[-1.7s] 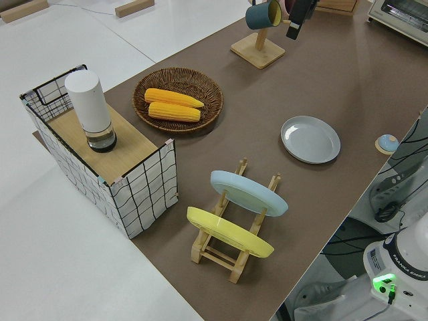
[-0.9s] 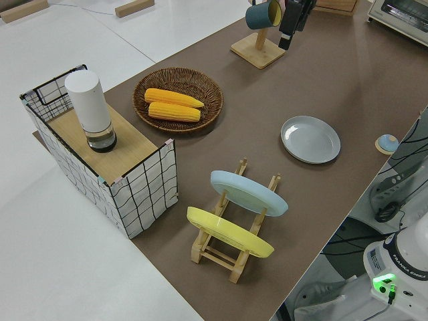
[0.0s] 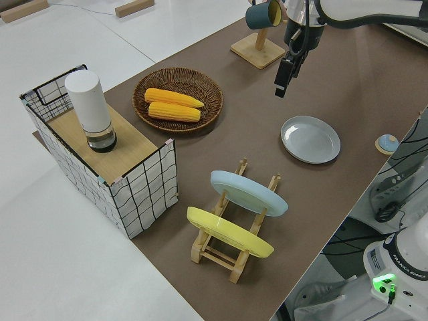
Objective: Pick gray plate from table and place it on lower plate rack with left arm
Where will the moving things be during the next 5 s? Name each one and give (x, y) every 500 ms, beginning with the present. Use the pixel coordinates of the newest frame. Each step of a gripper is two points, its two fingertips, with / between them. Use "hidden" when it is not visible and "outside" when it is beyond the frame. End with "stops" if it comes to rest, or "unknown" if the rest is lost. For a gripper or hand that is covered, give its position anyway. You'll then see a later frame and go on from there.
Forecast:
gray plate: (310, 140) (310, 140) (310, 140) (310, 140) (310, 140) (310, 140) (309, 141) (307, 140) (306, 138) (304, 137) (300, 134)
black robot gripper: (279, 96)/(294, 76) (282, 125)/(297, 106) (285, 151)/(299, 132) (289, 158)/(302, 138) (293, 165)/(304, 145) (295, 165)/(303, 150) (296, 162)/(300, 155) (296, 160)/(298, 155) (295, 157)/(297, 153) (295, 155)/(297, 151) (291, 148)/(293, 145)

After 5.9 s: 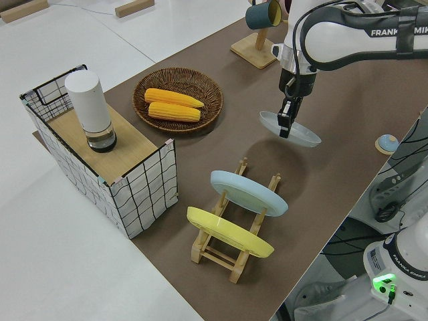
gray plate: (290, 129) (290, 139) (289, 150) (282, 151) (274, 151) (270, 152) (266, 153) (264, 154) (262, 154) (261, 155) (261, 158)
black robot gripper: (284, 136)/(285, 133) (287, 140)/(288, 136) (290, 143)/(291, 139) (285, 141)/(286, 138) (278, 140)/(279, 136) (274, 139)/(276, 136) (272, 140)/(273, 137) (270, 140)/(271, 137) stops

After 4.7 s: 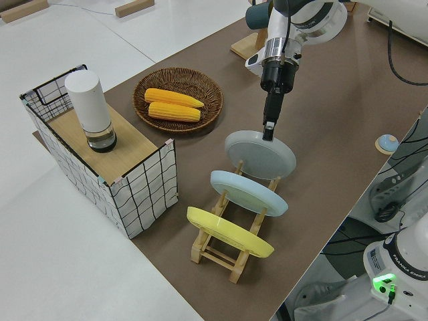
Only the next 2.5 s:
gray plate: (260, 155) (262, 160) (263, 164) stops
black robot gripper: (267, 140)/(268, 137) (267, 141)/(270, 136) (268, 139)/(272, 132) (278, 111)/(275, 105) (277, 90)/(282, 79) (276, 70)/(290, 54)

